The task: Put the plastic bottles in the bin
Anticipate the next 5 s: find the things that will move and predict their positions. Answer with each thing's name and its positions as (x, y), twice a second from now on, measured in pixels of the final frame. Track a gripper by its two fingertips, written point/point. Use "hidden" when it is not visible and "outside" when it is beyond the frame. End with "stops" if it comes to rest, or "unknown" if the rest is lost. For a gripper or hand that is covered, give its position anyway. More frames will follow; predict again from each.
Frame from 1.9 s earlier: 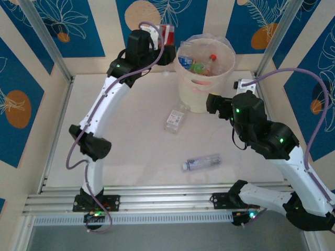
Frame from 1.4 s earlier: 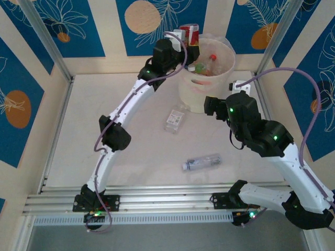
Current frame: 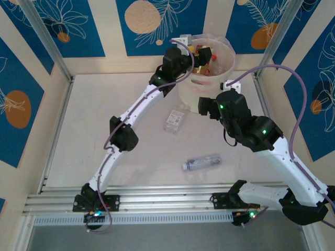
slim clear bluish bottle: (203, 163) (203, 163) (203, 163) (203, 163) (203, 163) (202, 162) (201, 159) (205, 148) (214, 123) (223, 79) (221, 37)
robot's left gripper: (194, 48)/(210, 48) (179, 35)/(199, 37) (149, 79)/(169, 83) (144, 114)/(163, 119) (144, 116)/(162, 120) (143, 118)/(161, 122) (141, 118)/(159, 122) (138, 117)/(157, 120) stops
robot's right gripper: (205, 99)/(230, 99) (204, 99)/(228, 100) (203, 119)/(226, 122) (202, 155)/(223, 163) (201, 158)/(217, 170) (196, 154)/(211, 166) (197, 154)/(206, 161) (202, 144)/(210, 149) (212, 116)/(220, 119) (221, 75)/(231, 77) (215, 31)/(226, 31)

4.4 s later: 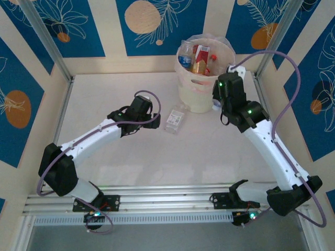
red and gold labelled bottle: (200, 61) (200, 61) (200, 61) (200, 61) (200, 61) (200, 61) (200, 61) (199, 60) (197, 59) (192, 56) (193, 62)
slim clear bluish bottle: (224, 90) (222, 38) (217, 36) (214, 41) (214, 50) (215, 52) (218, 58) hidden hidden hidden (207, 65)
robot's right gripper: (221, 83)/(230, 85) (216, 35)/(226, 36) (213, 30)/(223, 30) (210, 45)/(219, 45) (210, 50)/(219, 51) (213, 50)/(221, 51) (220, 58)/(228, 60) (212, 59)/(229, 61) (208, 57)/(225, 58) (201, 53)/(220, 54) (205, 54)/(226, 55)

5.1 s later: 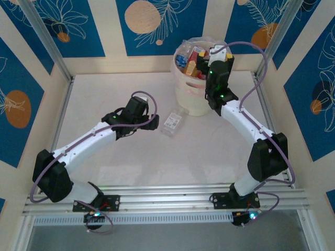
square clear bottle with white label: (173, 122) (173, 122) (173, 122) (173, 122) (173, 122) (169, 118) (166, 109) (169, 103) (172, 103) (175, 99) (178, 91)
robot's left gripper: (135, 117)/(155, 120) (139, 117)/(158, 119) (155, 121)/(171, 128) (162, 118)/(178, 126) (163, 122)/(178, 129) (158, 126)/(170, 132) (157, 113)/(170, 121) (162, 108)/(173, 120) (165, 106)/(175, 119) (168, 101)/(178, 114) (167, 96)/(181, 112)
robot's right gripper: (205, 53)/(226, 54) (205, 58)/(226, 62) (221, 79)/(242, 87) (217, 91)/(240, 98) (216, 94)/(240, 100) (212, 99)/(234, 104) (193, 103)/(211, 105) (183, 90)/(197, 92) (177, 83)/(190, 85) (173, 88)/(187, 90) (174, 89)/(183, 89)

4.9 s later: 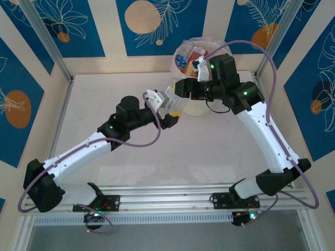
square clear bottle with white label: (177, 96) (183, 69) (202, 38) (219, 37) (221, 43) (222, 48) (224, 54) (224, 56) (224, 57) (226, 57) (228, 58)
robot's left gripper: (169, 98)/(180, 112) (161, 90)/(176, 106) (150, 93)/(167, 106) (146, 96)/(164, 109) (146, 97)/(164, 109) (148, 98)/(165, 110) (150, 99)/(167, 111) stops
robot's right gripper: (174, 89)/(183, 90) (180, 68)/(192, 66) (197, 31)/(211, 28) (212, 36)/(225, 34) (216, 52)/(229, 52) (218, 60)/(229, 61) (219, 60)/(230, 62) (221, 59)/(233, 62) (211, 63)/(230, 66) (218, 64)/(234, 66) (232, 68)/(243, 72)

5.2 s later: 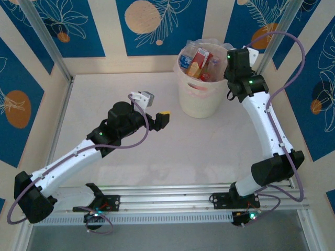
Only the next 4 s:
square clear bottle with white label: (229, 59) (224, 60) (221, 61) stops
robot's left gripper: (151, 102)/(168, 111) (151, 102)/(168, 112) (148, 103)/(165, 112) (117, 100)/(138, 103) (91, 117)/(112, 114) (84, 123)/(104, 120) (94, 123)/(113, 123) (100, 121)/(118, 122) (100, 121)/(118, 122)
robot's right gripper: (234, 68)/(245, 72) (226, 66)/(233, 68) (225, 67)/(235, 69) (235, 101)/(253, 108) (232, 125)/(252, 133) (225, 122)/(245, 126) (219, 121)/(238, 124) (215, 120)/(233, 121) (209, 119)/(227, 117)

